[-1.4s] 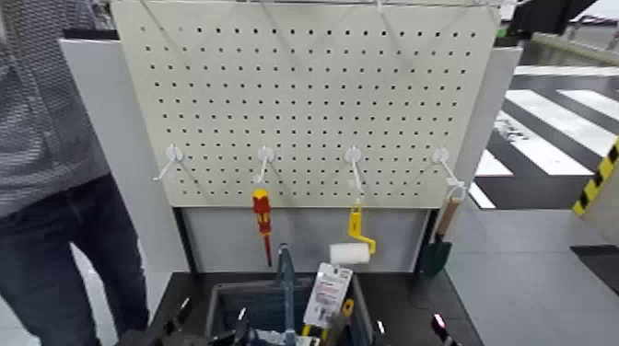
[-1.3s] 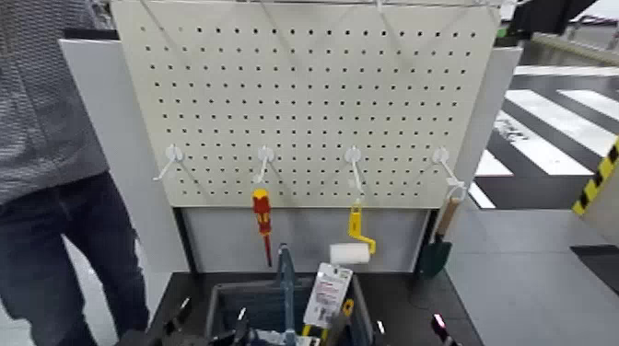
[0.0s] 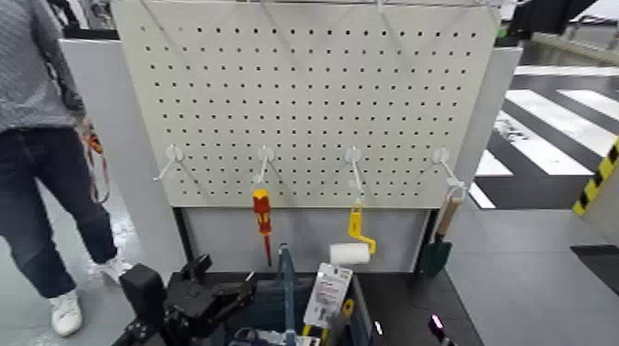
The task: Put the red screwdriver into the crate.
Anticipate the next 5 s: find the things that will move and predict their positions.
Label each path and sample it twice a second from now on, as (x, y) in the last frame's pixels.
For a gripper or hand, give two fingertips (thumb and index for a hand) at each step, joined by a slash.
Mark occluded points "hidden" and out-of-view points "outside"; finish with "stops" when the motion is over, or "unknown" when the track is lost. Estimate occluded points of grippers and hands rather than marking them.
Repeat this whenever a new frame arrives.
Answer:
red and yellow screwdriver: (263, 218) (263, 218) (263, 218) (263, 218) (263, 218) (266, 220) (263, 220) (256, 223) (247, 234) (238, 259) (240, 283)
human hand: (85, 138)/(94, 144) (87, 136)/(95, 142) (66, 146)/(79, 152) (16, 159)/(34, 164) (16, 190)/(34, 198) (25, 204)/(45, 211) (7, 210)/(20, 220) outside outside (2, 227)/(13, 235) (3, 226)/(15, 235)
robot's left gripper: (209, 264)/(253, 281) (222, 242)/(262, 262) (238, 221)/(275, 243) (250, 215)/(283, 238) (261, 214)/(284, 230) (272, 218)/(278, 222) (270, 219)/(277, 222) (266, 215)/(273, 220) (254, 233)/(261, 237) (247, 260)/(254, 264) (249, 282)/(255, 285)

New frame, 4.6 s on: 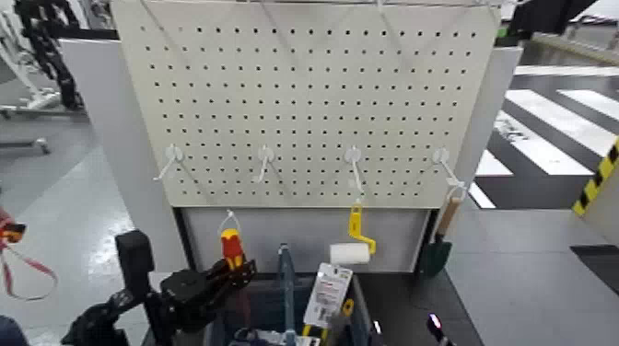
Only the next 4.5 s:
red and yellow screwdriver: (236, 265) (241, 288) (249, 302) (251, 304) hidden hidden hidden hidden hidden hidden
robot's left gripper: (244, 264)/(251, 267) (251, 286)/(257, 288) (261, 303)/(266, 304) (259, 306)/(268, 308) (241, 303)/(264, 310) (230, 289)/(257, 299) (204, 279)/(242, 288) (187, 292)/(236, 301) (164, 311)/(222, 316) (161, 321)/(223, 327)

